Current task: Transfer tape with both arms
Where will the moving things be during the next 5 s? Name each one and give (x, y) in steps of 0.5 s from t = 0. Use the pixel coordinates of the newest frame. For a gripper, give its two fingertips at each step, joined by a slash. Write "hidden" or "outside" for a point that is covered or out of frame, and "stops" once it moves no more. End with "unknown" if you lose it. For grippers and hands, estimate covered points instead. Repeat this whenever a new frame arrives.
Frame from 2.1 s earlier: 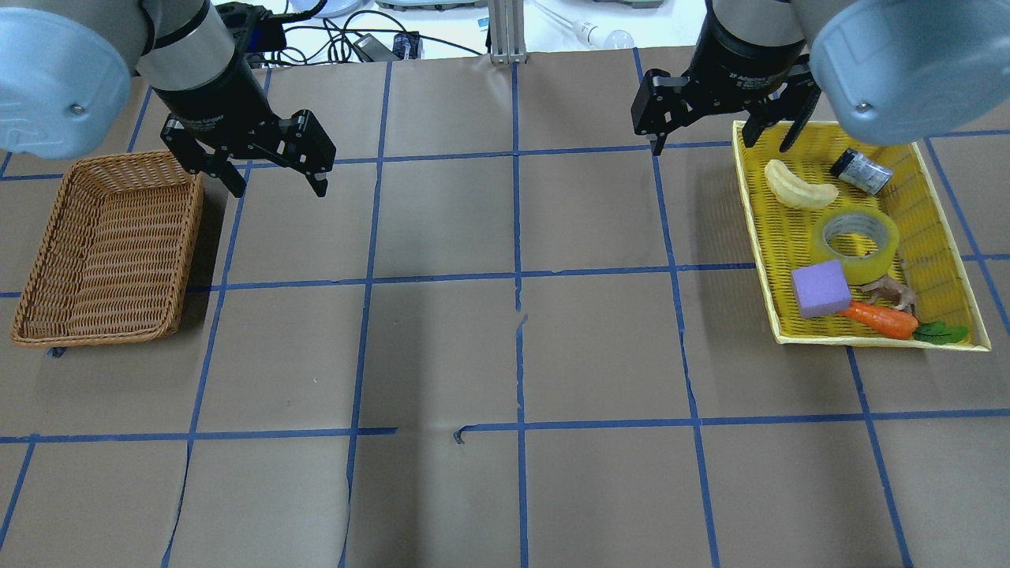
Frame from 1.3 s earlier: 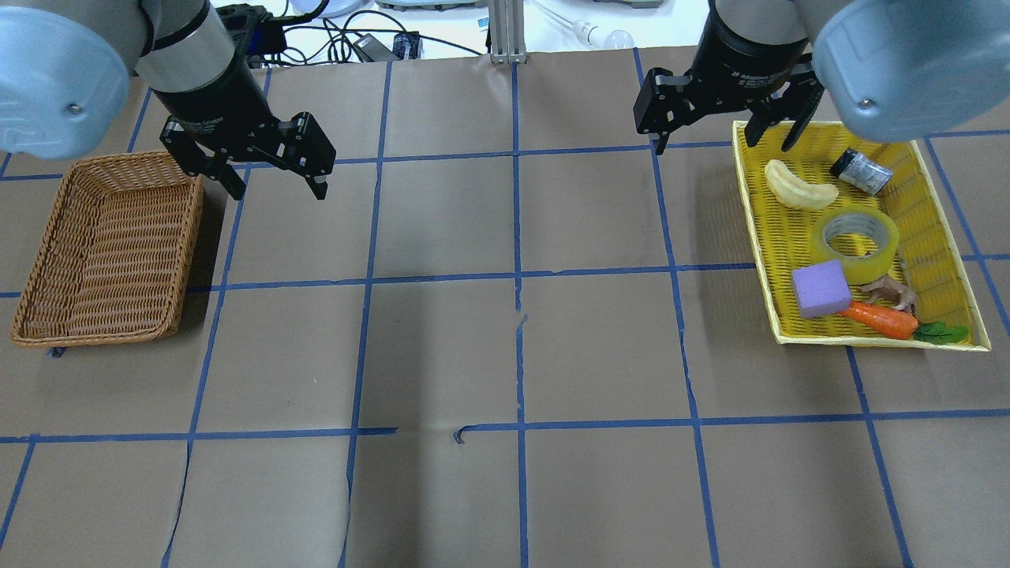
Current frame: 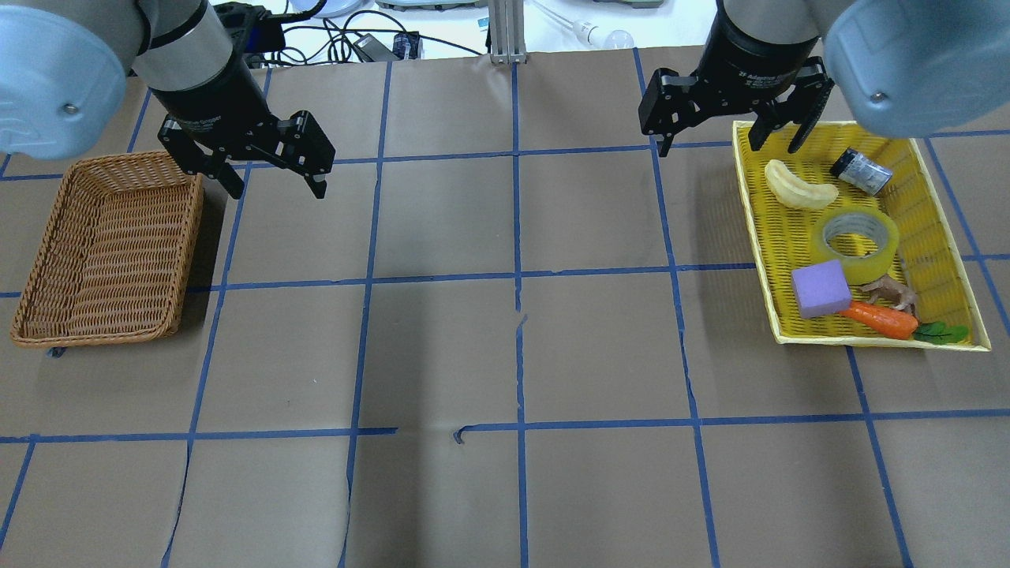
yellow tape roll: (855, 245) (855, 245) (855, 245) (855, 245) (855, 245) (855, 245) (853, 241) (837, 212) (820, 184) (798, 160) (695, 189)
robot's right gripper: (664, 148)/(749, 143) (665, 150)/(750, 144) (674, 150)/(759, 145) (738, 124)/(820, 110) (834, 147)/(902, 127) (864, 205)/(920, 187) (860, 239)/(904, 227) (876, 234)/(890, 230) (891, 198)/(904, 194) (820, 145)/(834, 142) (666, 148)/(680, 146)

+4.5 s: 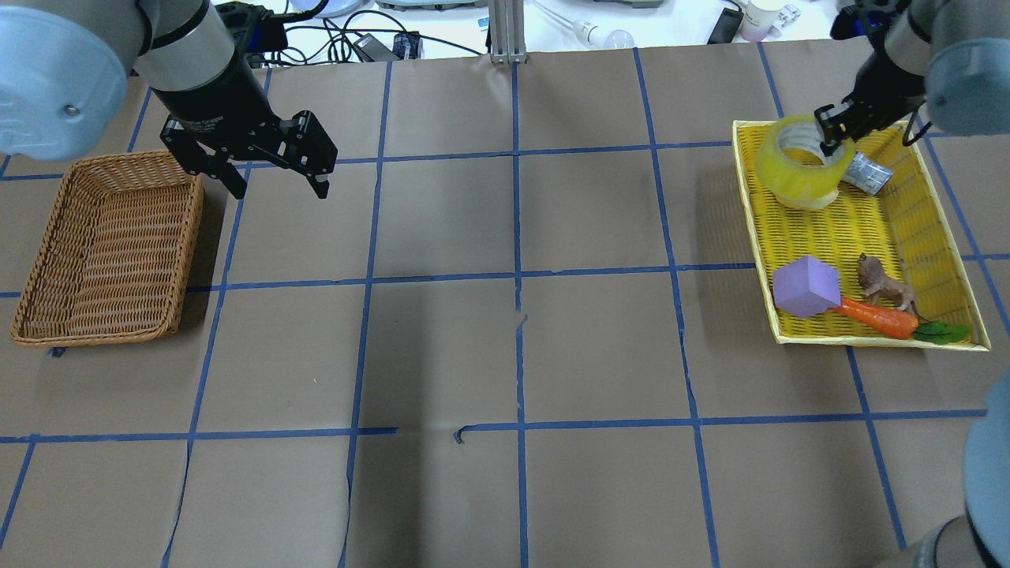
yellow tape roll: (805, 158) (702, 187) (599, 215) (516, 238) (511, 236) (505, 234) (509, 228) stops
robot's left gripper: (246, 193)/(322, 191) (243, 193)/(319, 191) (243, 194)/(318, 192) (245, 195)/(320, 192) (247, 205)/(322, 202) (247, 206)/(322, 204) (247, 206)/(322, 204) (249, 205)/(324, 202) (279, 179)/(350, 173) (353, 148)/(417, 142) (432, 180)/(489, 178)
robot's right gripper: (829, 147)/(843, 144) (677, 145)/(691, 143) (565, 196)/(578, 194) (542, 242)/(555, 240) (535, 261)/(548, 259) (530, 230)/(542, 228) (534, 218)/(546, 216) (529, 197)/(570, 190) (581, 182)/(649, 174) (662, 188)/(743, 180) (674, 163)/(760, 156)

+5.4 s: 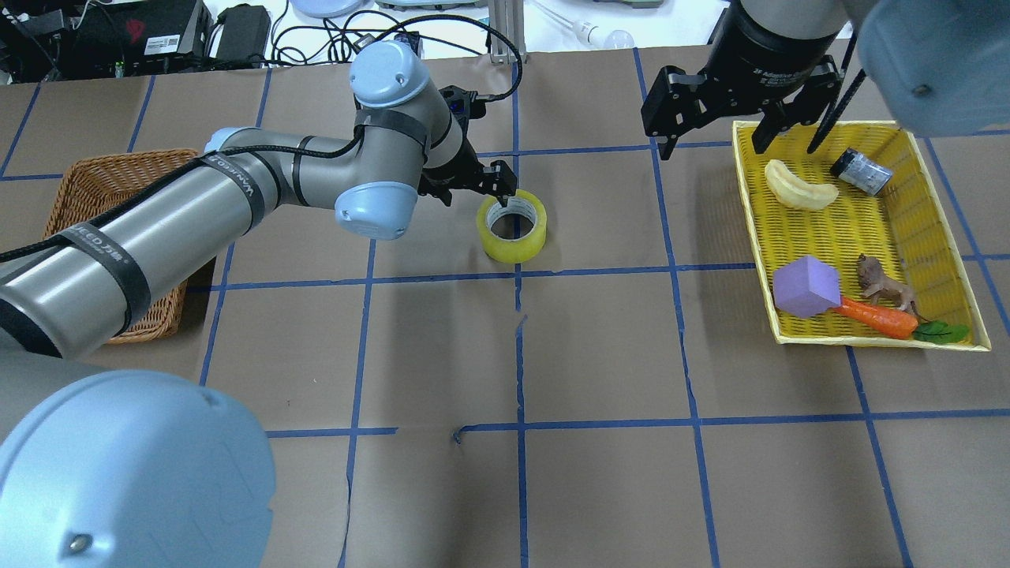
yellow tape roll: (511, 226) (511, 226) (504, 225) (453, 214) (286, 168) (158, 173) (107, 217) (119, 252) (125, 271) stops
robot's left gripper: (451, 199)/(502, 198) (456, 214)/(503, 213) (460, 226)/(474, 227) (415, 199)/(428, 199) (250, 149)/(263, 149) (108, 174)/(122, 174) (74, 233)/(86, 234) (93, 271)/(105, 271) (62, 250)/(107, 253) (96, 179)/(153, 182) (208, 184)/(271, 179)
robot's right gripper: (666, 152)/(752, 146) (670, 166)/(758, 160) stops

